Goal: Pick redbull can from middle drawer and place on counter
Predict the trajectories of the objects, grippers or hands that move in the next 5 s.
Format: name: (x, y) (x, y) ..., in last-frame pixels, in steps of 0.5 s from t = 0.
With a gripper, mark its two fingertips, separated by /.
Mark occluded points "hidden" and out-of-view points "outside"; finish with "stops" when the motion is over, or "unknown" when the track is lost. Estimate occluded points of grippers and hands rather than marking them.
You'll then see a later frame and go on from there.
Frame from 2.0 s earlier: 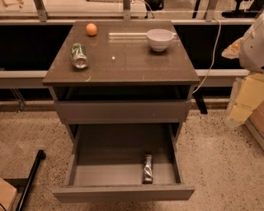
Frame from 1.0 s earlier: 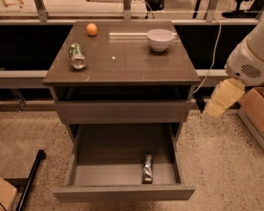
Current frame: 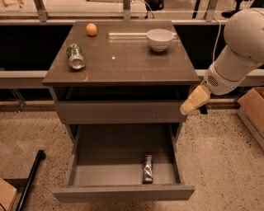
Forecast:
robot gripper with yellow fingers: (182, 113)/(218, 85) (177, 115)/(214, 90) (160, 128)/(199, 109) (144, 140)/(185, 127) (136, 149)/(177, 136) (128, 157)/(169, 146) (123, 160)/(164, 152) (124, 156)/(163, 154) (126, 154)/(162, 157) (128, 157)/(163, 162) (132, 160)/(163, 165)

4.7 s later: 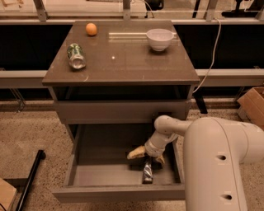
silver redbull can: (148, 169) (148, 169) (144, 170) (140, 171) (142, 171) (147, 169) (158, 162) (172, 136) (191, 105) (207, 78) (207, 72)
robot gripper with yellow fingers: (128, 158)/(163, 164) (134, 162)/(163, 166) (137, 164)/(156, 167) (137, 164)/(149, 168) (139, 163)/(152, 167) (146, 160)/(159, 163) (156, 152)/(170, 156) (169, 127)/(184, 130) (185, 97)/(202, 97) (200, 70)/(218, 69) (200, 65)/(220, 63)

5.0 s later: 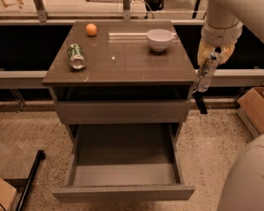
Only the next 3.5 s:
silver redbull can: (207, 72) (207, 65) (203, 55) (196, 48) (184, 49) (173, 50) (168, 52) (166, 55)
robot gripper with yellow fingers: (200, 65)/(220, 63) (200, 58)/(219, 56) (196, 48)/(216, 47) (189, 41)/(209, 40) (177, 42)/(196, 41) (167, 43)/(185, 42) (157, 43)/(186, 41) (148, 43)/(193, 40)

